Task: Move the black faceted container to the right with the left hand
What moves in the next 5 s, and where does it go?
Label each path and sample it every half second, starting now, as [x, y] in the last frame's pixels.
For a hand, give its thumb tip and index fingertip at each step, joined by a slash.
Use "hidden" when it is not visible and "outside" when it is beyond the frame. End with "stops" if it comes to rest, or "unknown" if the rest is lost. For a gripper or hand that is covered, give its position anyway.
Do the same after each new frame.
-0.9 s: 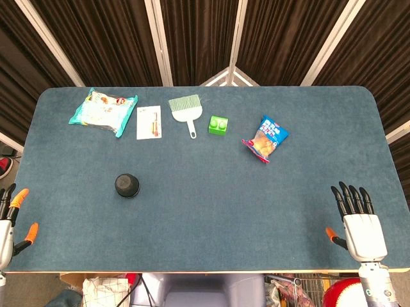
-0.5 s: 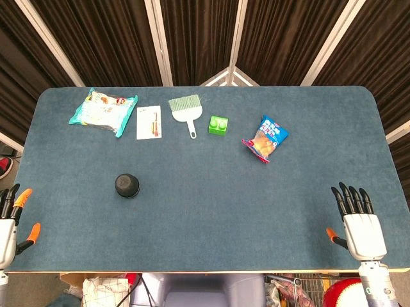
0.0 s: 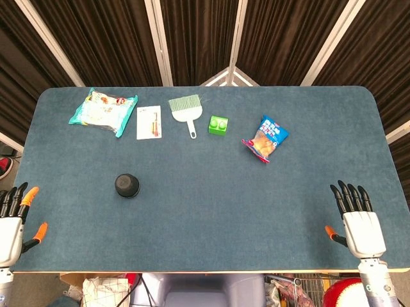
black faceted cup: [127, 185] [127, 185] [127, 185] [127, 185] [127, 185] [127, 185] [129, 184] [135, 179] [150, 172] [147, 177] [169, 168]
black round cup base: [127, 186] [127, 186] [127, 186] [127, 186] [128, 186] [128, 186] [129, 186] [136, 179] [151, 172] [148, 177] [170, 168]
left robot hand: [45, 223]/[37, 187] [83, 225]/[76, 182] [117, 210]/[106, 171] [127, 204]/[116, 167] [131, 202]/[121, 166] [130, 199]/[121, 165] [132, 198]/[123, 165] [139, 193]/[132, 159] [152, 187]/[148, 151] [149, 191]/[145, 160] [172, 186]/[167, 145]

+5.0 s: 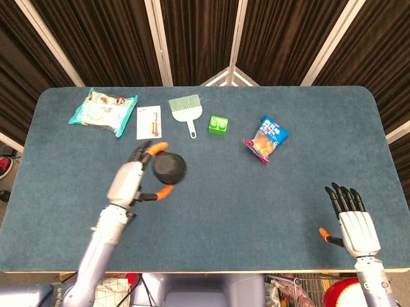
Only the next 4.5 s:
black faceted cup: [169, 168] [142, 170] [144, 177] [146, 181] [147, 180] [147, 180] [154, 178] [171, 182] [179, 186] [179, 186]
black round cup base: [170, 168] [142, 171] [145, 178] [147, 181] stops
left robot hand: [172, 186]/[167, 145] [145, 185]/[139, 151] [146, 191]/[142, 160] [148, 194]/[145, 164] [149, 193]/[148, 164] [151, 189]/[149, 160] [158, 188]/[156, 158] [175, 193]/[176, 164] [179, 197]/[182, 166] [174, 202]/[176, 161]

